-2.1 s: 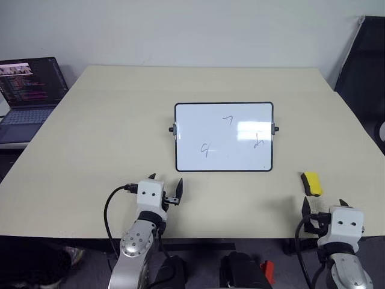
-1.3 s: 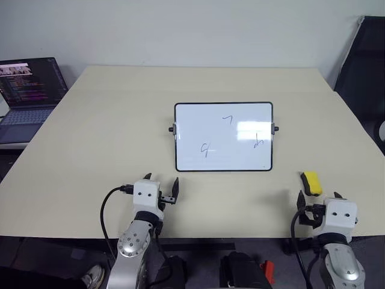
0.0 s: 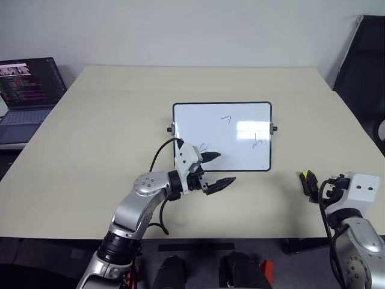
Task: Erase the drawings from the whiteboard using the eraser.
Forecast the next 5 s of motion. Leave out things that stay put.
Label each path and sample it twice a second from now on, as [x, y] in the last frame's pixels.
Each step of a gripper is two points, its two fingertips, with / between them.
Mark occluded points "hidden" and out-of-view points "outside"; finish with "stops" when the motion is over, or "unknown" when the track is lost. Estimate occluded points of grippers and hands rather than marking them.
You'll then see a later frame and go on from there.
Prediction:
yellow and black eraser: [311, 184] [311, 184] [311, 184] [311, 184] [311, 183] [309, 177] [299, 155] [282, 134] [260, 129] [262, 133] [260, 135]
left gripper: [221, 154]/[236, 178] [227, 159]/[239, 184] [228, 160]/[239, 187] [229, 160]/[240, 187] [228, 160]/[239, 186] [223, 154]/[236, 179] [215, 141]/[231, 163] [213, 134]/[230, 155] [215, 134]/[230, 154] [216, 134]/[232, 155] [218, 134]/[233, 155]
right gripper: [309, 170]/[340, 175] [303, 173]/[332, 176] [297, 176]/[325, 177] [295, 178]/[324, 178] [299, 176]/[319, 176] [299, 169]/[315, 169] [288, 148]/[305, 148] [270, 128]/[288, 128] [250, 124]/[266, 123] [251, 129]/[266, 128] [249, 132]/[265, 130]

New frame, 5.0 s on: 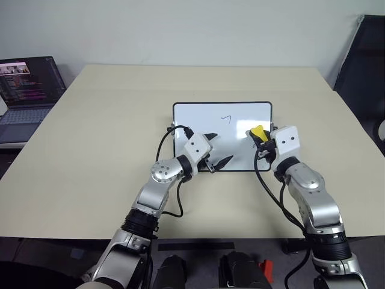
yellow and black eraser: [260, 135] [265, 144] [264, 138] [264, 136] [263, 137] [261, 149] [264, 155] [264, 137] [236, 115] [227, 116] [235, 133]
left gripper: [218, 134]/[233, 155] [217, 135]/[233, 157] [218, 134]/[234, 155] [217, 134]/[233, 155] [216, 133]/[231, 154] [214, 133]/[229, 154] [215, 134]/[231, 155] [211, 133]/[228, 154] [196, 131]/[214, 150] [197, 129]/[214, 148] [197, 128]/[215, 146]
right gripper: [249, 132]/[265, 130] [255, 141]/[269, 139] [253, 134]/[268, 132] [253, 133]/[268, 131] [252, 133]/[267, 131] [251, 146]/[266, 143] [254, 152]/[268, 150] [253, 134]/[268, 130] [225, 114]/[238, 108] [217, 114]/[230, 109] [224, 132]/[238, 126]

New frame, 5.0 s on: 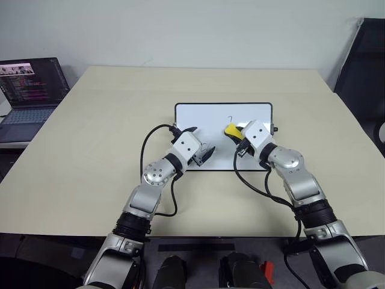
yellow and black eraser: [235, 133] [235, 116] [232, 119] [236, 121] [240, 120] [226, 127] [208, 140] [199, 150] [207, 131] [203, 149] [211, 138]
left gripper: [197, 128]/[215, 146] [201, 127]/[218, 146] [202, 127]/[219, 146] [202, 128]/[219, 147] [193, 142]/[212, 160] [180, 155]/[201, 172] [173, 157]/[196, 172] [170, 159]/[193, 172] [169, 158]/[193, 171] stops
right gripper: [224, 132]/[238, 126] [225, 114]/[238, 108] [222, 117]/[235, 112] [226, 120]/[239, 115] [229, 118]/[243, 113] [214, 125]/[228, 120] [198, 140]/[210, 133] [191, 152]/[200, 142] [199, 132]/[210, 124] [194, 151]/[204, 142] [202, 139]/[213, 131]

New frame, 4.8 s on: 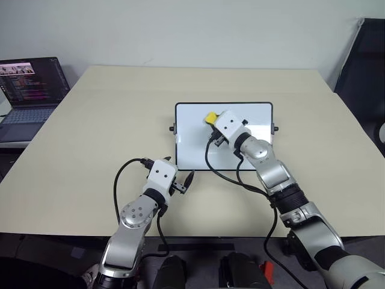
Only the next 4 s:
yellow and black eraser: [215, 121] [205, 163] [215, 128] [271, 130] [302, 162] [308, 173] stops
left gripper: [171, 157]/[194, 170] [174, 157]/[197, 171] [174, 157]/[197, 170] [195, 142]/[215, 161] [219, 156]/[229, 181] [225, 162]/[231, 189] [225, 163]/[230, 190] [206, 152]/[220, 174] [165, 164]/[189, 172]
right gripper: [207, 122]/[218, 114] [196, 166]/[205, 155] [206, 128]/[218, 121] [260, 126]/[277, 123] [292, 156]/[308, 154] [298, 166]/[313, 164] [294, 169]/[320, 168] [301, 161]/[330, 163] [299, 184]/[330, 184]

